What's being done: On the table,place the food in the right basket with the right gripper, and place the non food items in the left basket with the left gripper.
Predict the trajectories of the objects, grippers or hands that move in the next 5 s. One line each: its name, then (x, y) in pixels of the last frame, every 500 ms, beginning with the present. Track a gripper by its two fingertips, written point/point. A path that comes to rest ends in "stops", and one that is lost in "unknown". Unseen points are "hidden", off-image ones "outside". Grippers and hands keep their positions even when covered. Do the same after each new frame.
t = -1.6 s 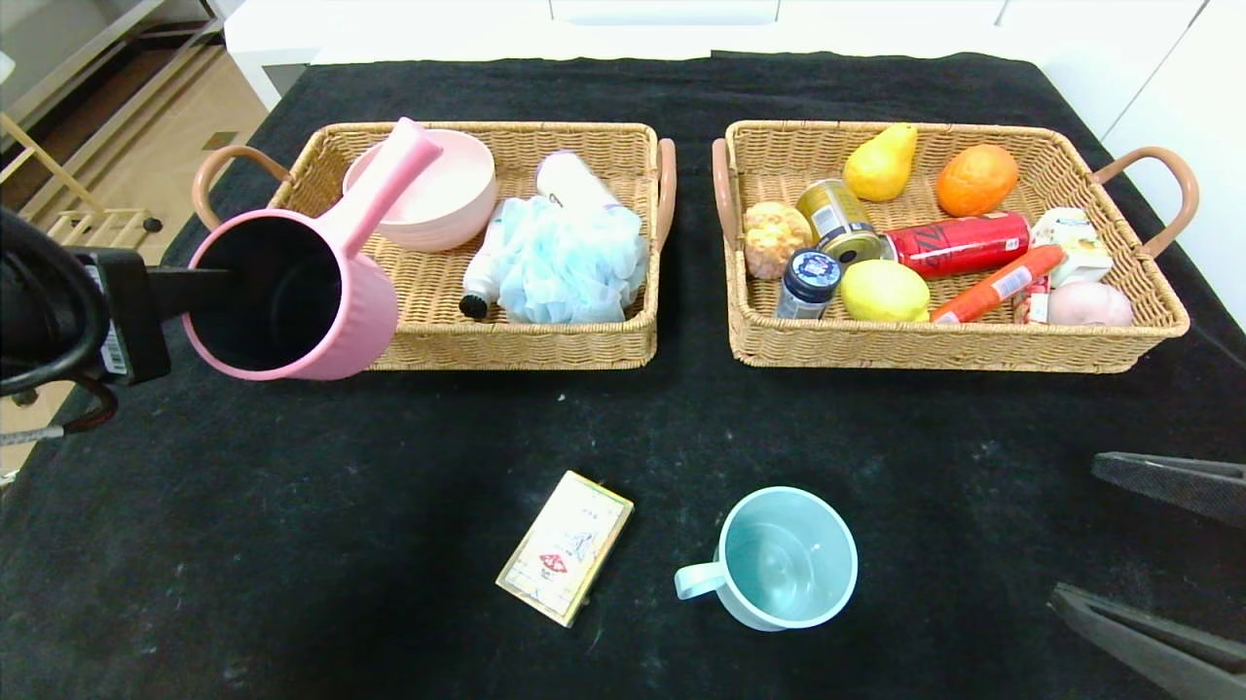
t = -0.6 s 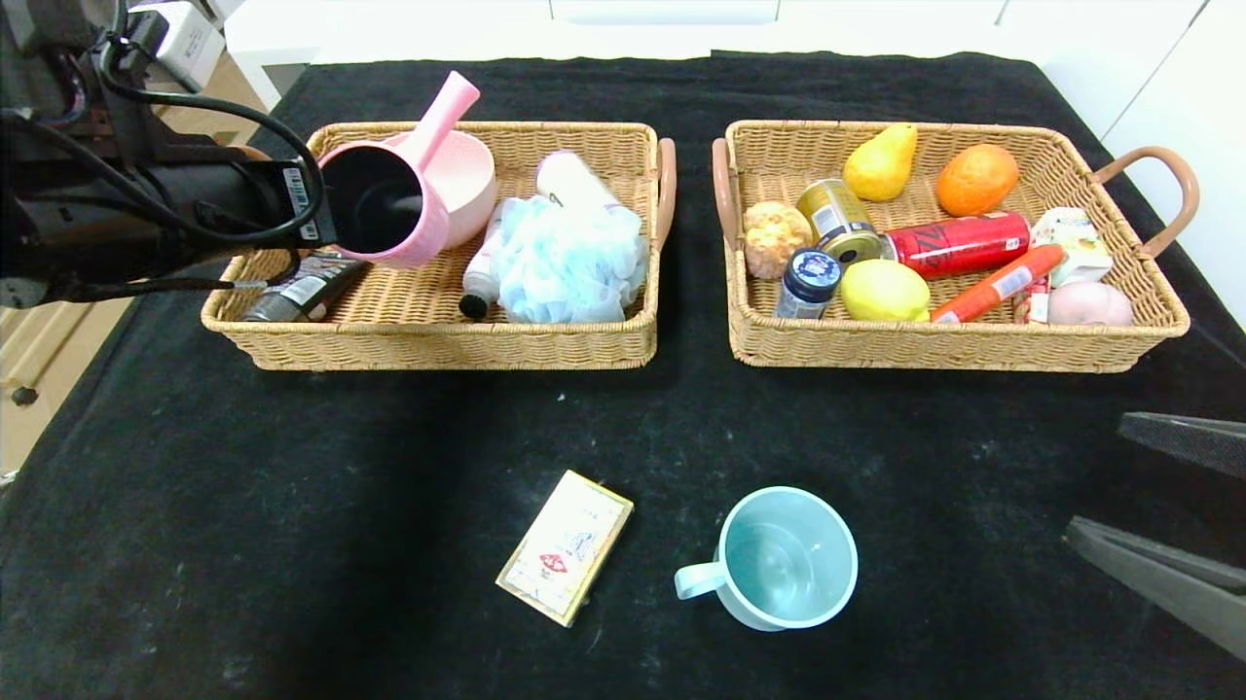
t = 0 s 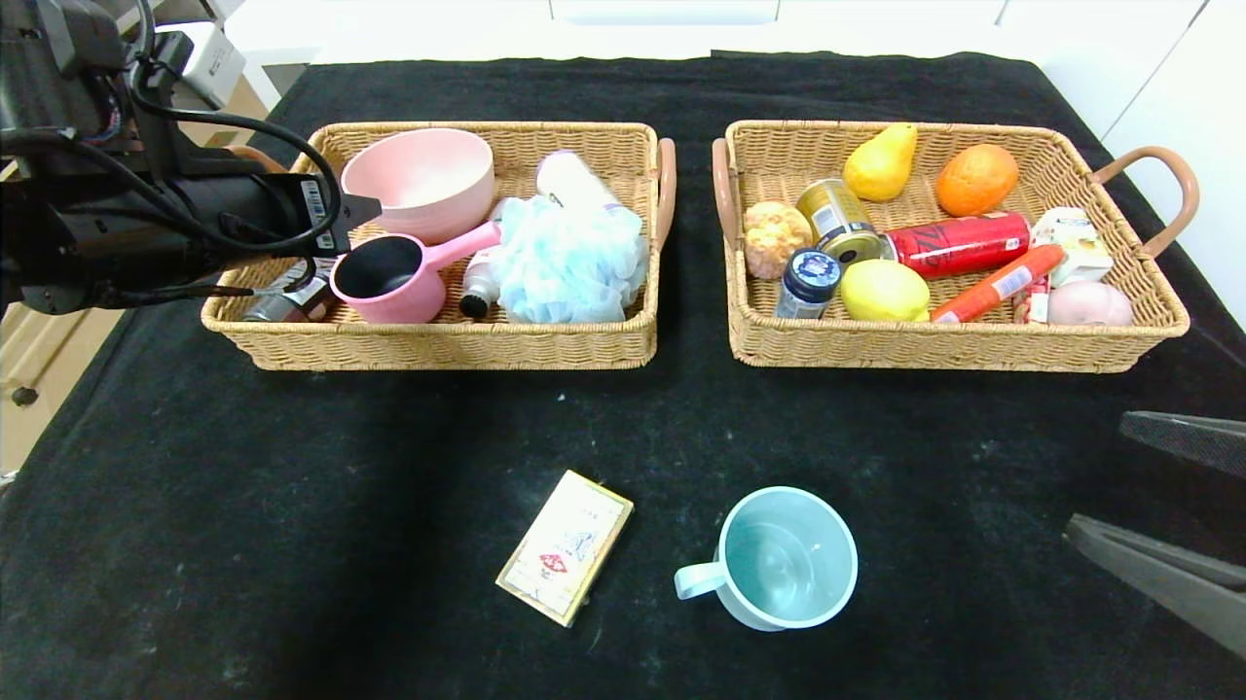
playing card box: (565, 546) (565, 546) (565, 546) (565, 546) (565, 546) (565, 546) (565, 546) (565, 546) (565, 546) (565, 539) (553, 497)
robot's left gripper: (319, 209)/(380, 208) (338, 238)/(430, 244) (442, 350)/(542, 389) (505, 422)/(605, 486) (517, 470)/(613, 543) (530, 479)/(623, 552) (532, 485)/(623, 558) (544, 496)/(617, 555) (554, 506)/(606, 551) (556, 507)/(608, 551) (544, 474)/(602, 513)
robot's right gripper: (1087, 540)/(1125, 433) (1087, 540)/(1125, 433) (1087, 540)/(1125, 433) (1088, 539)/(1127, 432) (1083, 541)/(1122, 435) (1080, 543)/(1119, 437) (1072, 545)/(1111, 440) (1066, 547)/(1106, 443) stops

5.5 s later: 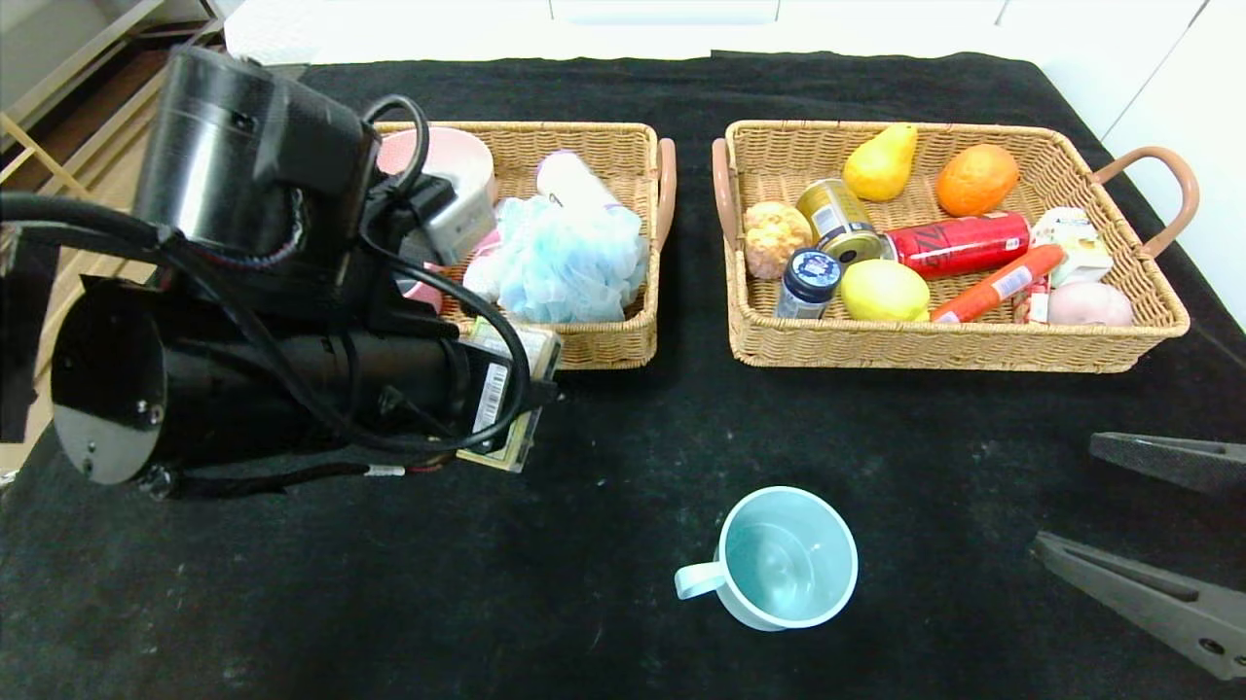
playing card box: (504, 395) (456, 278) (440, 227) (440, 208) (480, 272) (487, 284) hidden hidden hidden hidden (487, 284)
robot's left gripper: (482, 366)/(549, 390) (423, 241)/(494, 248) (416, 184)/(482, 183) (416, 189)/(478, 186) (412, 201)/(491, 199) (399, 205)/(496, 203) (438, 215)/(556, 223) (571, 305)/(697, 352) (657, 376)/(790, 458) (681, 446)/(810, 551) (689, 475)/(809, 584)
robot's right gripper: (1050, 556)/(1092, 454) (1052, 556)/(1094, 453) (1051, 554)/(1094, 452) (1054, 554)/(1096, 451) (1055, 554)/(1097, 451) (1054, 554)/(1096, 451) (1056, 555)/(1097, 452) (1067, 554)/(1108, 448) (1079, 550)/(1119, 442) (1094, 544)/(1132, 435) (1103, 543)/(1140, 432)

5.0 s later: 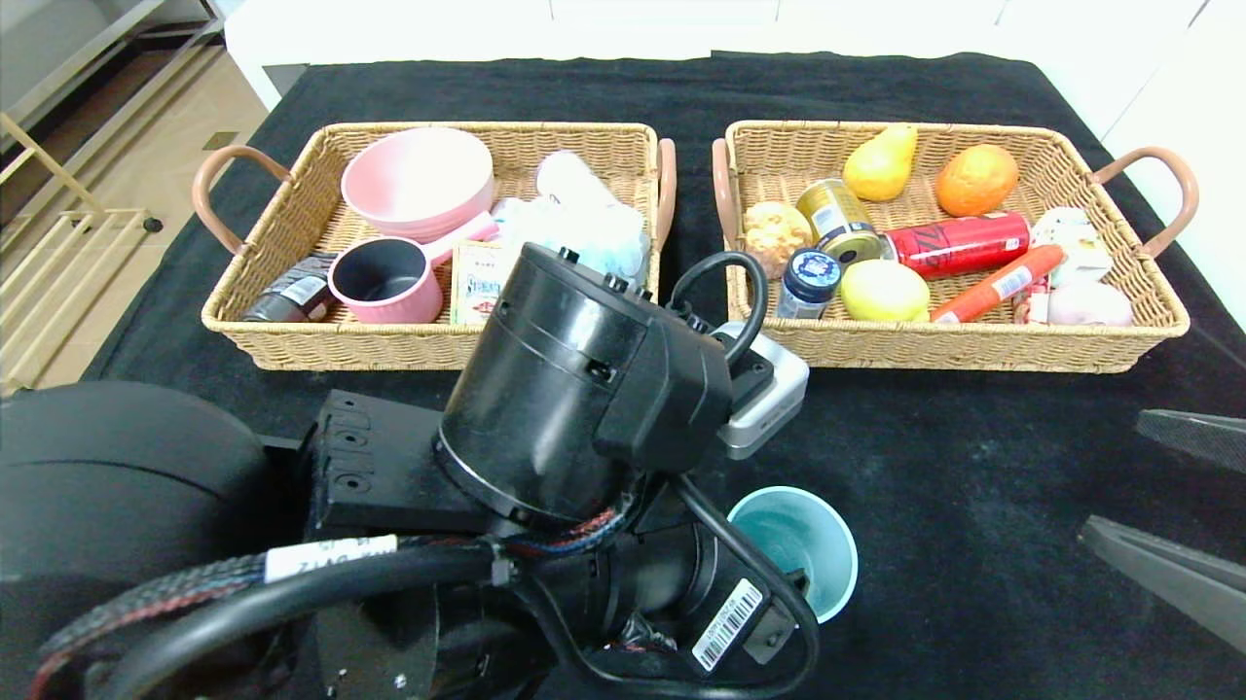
light blue mug: (779, 560) (779, 560) (779, 560) (777, 571) (775, 583) (768, 581) (720, 496) (593, 361) (440, 268) (374, 190) (382, 142)
robot's left gripper: (689, 475)/(809, 584) (699, 484)/(815, 590) (712, 499)/(798, 579) (746, 539)/(756, 548) (745, 540)/(755, 549) (743, 534)/(753, 543) (694, 439)/(705, 445) (540, 320)/(551, 323) (379, 242)/(391, 243) (310, 161)/(321, 160) (348, 126)/(358, 126)

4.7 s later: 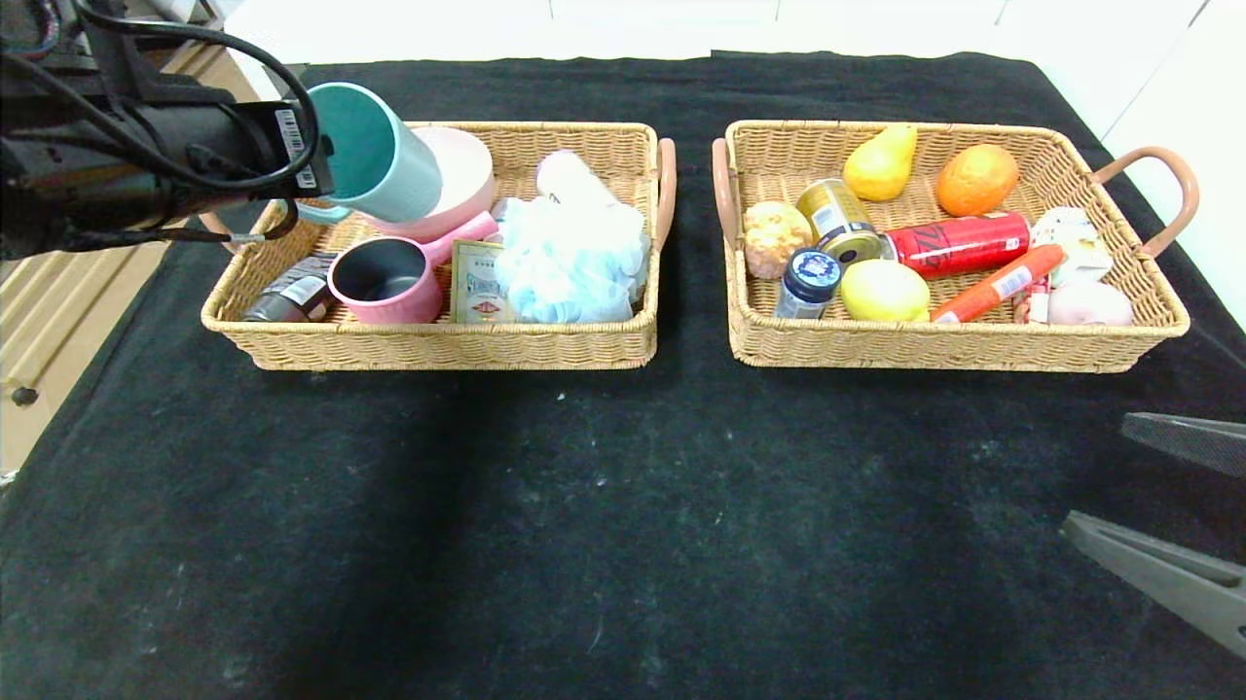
light blue mug: (368, 156) (394, 130) (403, 142) (408, 165) (409, 168) stops
robot's left gripper: (330, 144)/(340, 144) (357, 117)/(367, 116) (373, 129)/(382, 128) (346, 137)/(411, 133) (290, 162)/(388, 159) (165, 182)/(299, 183) outside/(108, 343) outside outside stops
robot's right gripper: (1082, 537)/(1125, 435) (1075, 536)/(1118, 436) (1074, 533)/(1119, 433) (1074, 532)/(1119, 433) (1084, 519)/(1130, 421) (1166, 518)/(1178, 404) outside outside outside stops

